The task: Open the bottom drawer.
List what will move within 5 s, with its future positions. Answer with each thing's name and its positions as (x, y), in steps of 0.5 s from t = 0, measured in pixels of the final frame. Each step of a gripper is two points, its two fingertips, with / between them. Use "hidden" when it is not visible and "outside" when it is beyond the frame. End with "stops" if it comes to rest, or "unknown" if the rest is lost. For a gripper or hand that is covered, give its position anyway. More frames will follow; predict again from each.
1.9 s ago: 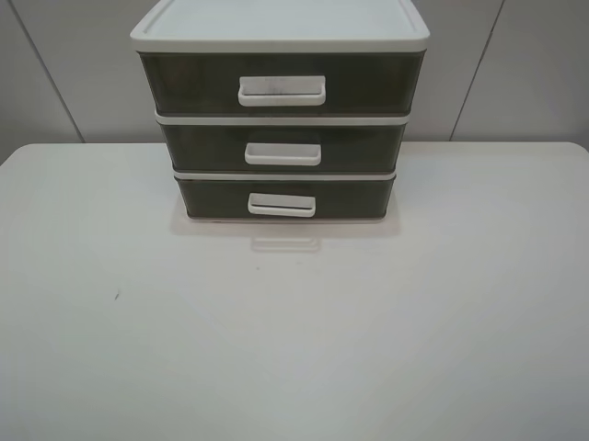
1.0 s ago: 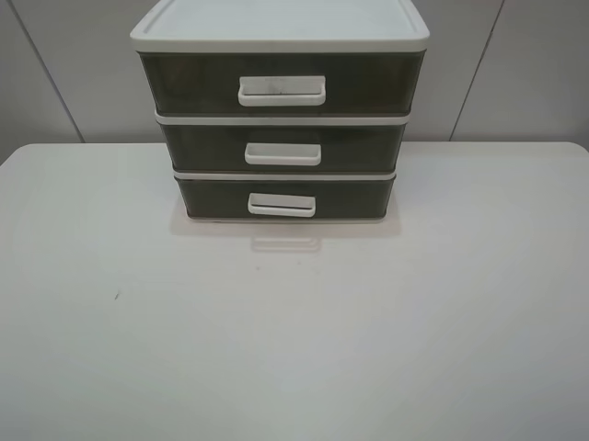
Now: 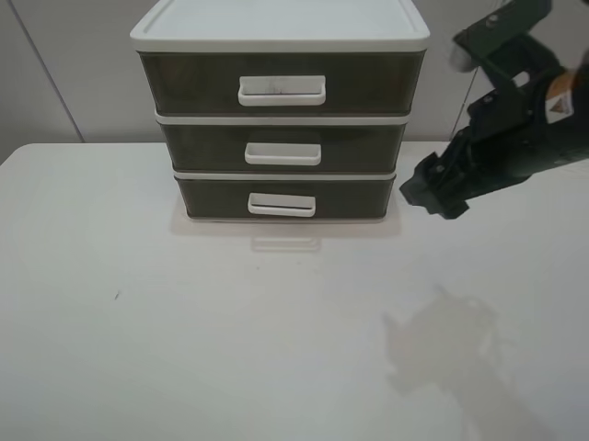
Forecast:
black robot gripper: (402, 190)/(417, 169) (319, 268)/(330, 212) (299, 286)/(300, 222) (291, 272)/(294, 209) (298, 255)/(301, 196) (298, 252)/(299, 196) (292, 247)/(293, 196) (290, 239)/(291, 199) (289, 230)/(289, 201) (287, 221)/(287, 204) (286, 217)/(286, 209)

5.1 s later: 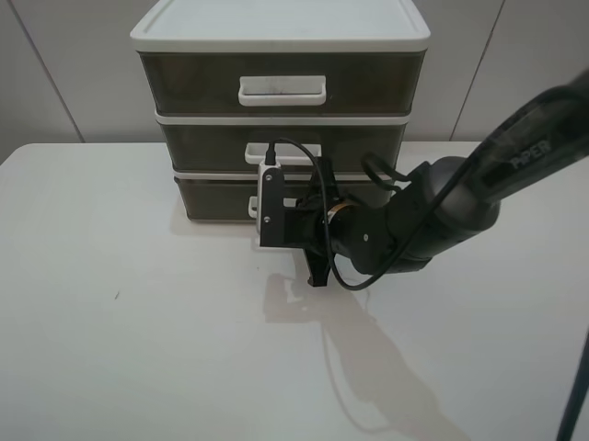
translucent brown drawer with white handle: (284, 198) (283, 201) (283, 205) (281, 213) (280, 217) (280, 219) (278, 226) (277, 231) (278, 234) stops
black robot gripper: (286, 217)/(286, 209) (282, 221)/(282, 214) (281, 230)/(281, 223) (279, 244)/(279, 237) (278, 251)/(278, 244) (276, 256)/(277, 249) (272, 269)/(273, 262) (270, 280)/(271, 271) (272, 289)/(273, 274) (273, 298)/(274, 277) (279, 299)/(281, 273)

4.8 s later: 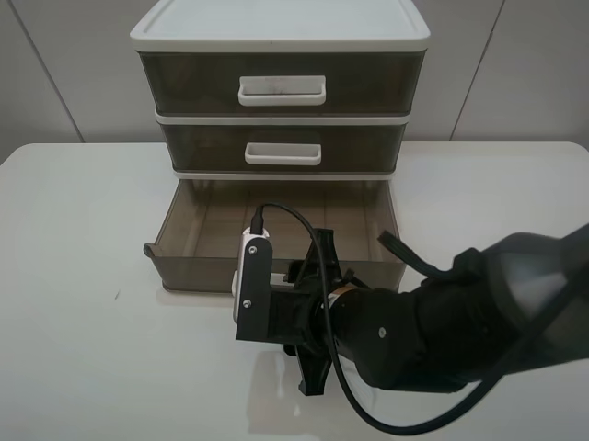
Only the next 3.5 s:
black robot gripper: (274, 303)/(275, 278) (286, 292)/(289, 266) (297, 281)/(303, 253) outside outside outside outside outside

